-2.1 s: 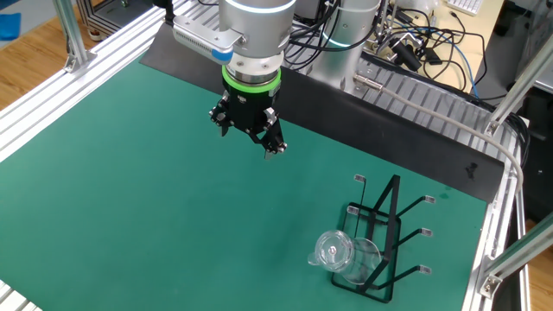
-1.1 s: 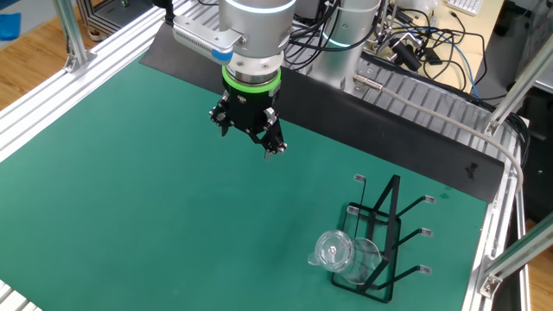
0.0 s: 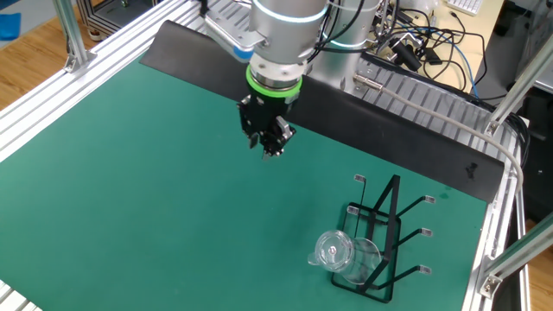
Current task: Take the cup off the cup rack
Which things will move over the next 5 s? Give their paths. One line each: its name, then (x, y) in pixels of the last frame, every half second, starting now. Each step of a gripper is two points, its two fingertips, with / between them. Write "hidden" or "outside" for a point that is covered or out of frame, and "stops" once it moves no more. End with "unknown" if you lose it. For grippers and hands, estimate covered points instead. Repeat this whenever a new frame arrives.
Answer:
gripper: (268, 159)/(252, 145) (266, 154)/(265, 153) (281, 158)/(281, 158) (310, 157)/(310, 157) (331, 159)/(331, 159) (333, 161)/(333, 161) (342, 162)/(342, 162) stops

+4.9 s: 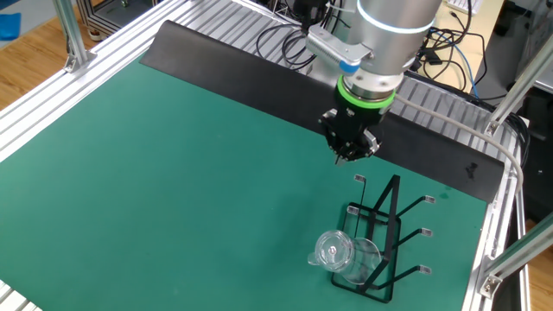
gripper: (341, 162)/(341, 162) (341, 163)/(341, 163) (346, 166)/(346, 165) (364, 182)/(353, 169) (383, 194)/(361, 163) (397, 204)/(372, 165) (400, 211)/(376, 174) (397, 210)/(376, 179) (396, 211)/(378, 182) (396, 211)/(374, 181) (397, 210)/(371, 180)

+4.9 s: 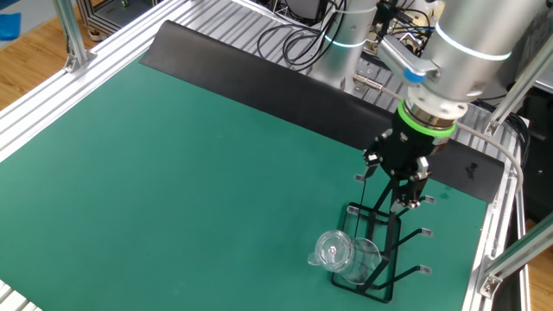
gripper: (396, 208)/(372, 178) (398, 209)/(371, 179) (399, 209)/(370, 179) (398, 208)/(370, 179) (399, 208)/(370, 180) (398, 207)/(370, 179) (392, 208)/(364, 179) (385, 218)/(356, 189) (383, 221)/(356, 190) (380, 232)/(357, 201) (375, 236)/(353, 205)

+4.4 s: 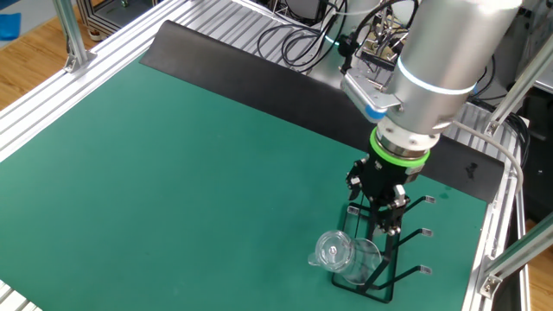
gripper: (380, 232)/(357, 201) (375, 236)/(353, 205) (380, 249)/(359, 217) (374, 250)/(352, 218) (371, 252)/(348, 219) (365, 254)/(342, 221) (372, 260)/(349, 225) (371, 264)/(349, 229) (372, 271)/(349, 236) stops

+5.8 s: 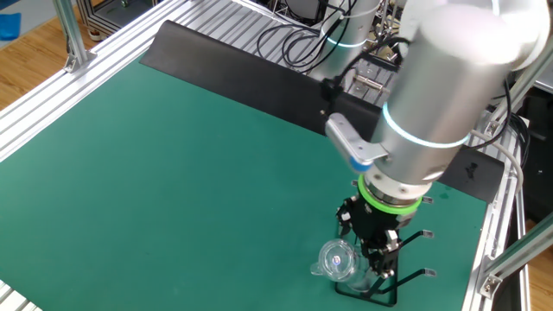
gripper: (372, 272)/(348, 237) (372, 269)/(349, 234) (373, 270)/(348, 236) (373, 275)/(348, 240) (373, 282)/(342, 239) (370, 288)/(339, 244) (365, 286)/(339, 250) (363, 284)/(336, 249) (358, 286)/(332, 254) (358, 290)/(332, 257) (358, 284)/(330, 252)

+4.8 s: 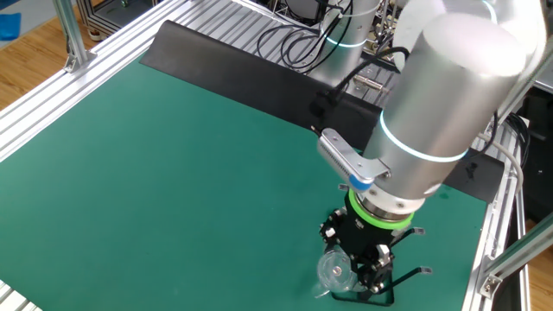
clear glass cup: (344, 271) (343, 270) (346, 268) (348, 266) (350, 264) (349, 261) (349, 257) (348, 254) stops
gripper: (358, 287)/(331, 255) (357, 283)/(330, 252) (358, 279)/(330, 248) (360, 276)/(332, 245) (369, 275)/(340, 243) (363, 271)/(332, 240) (368, 271)/(337, 238) (371, 263)/(338, 231) (367, 258)/(333, 227) stops

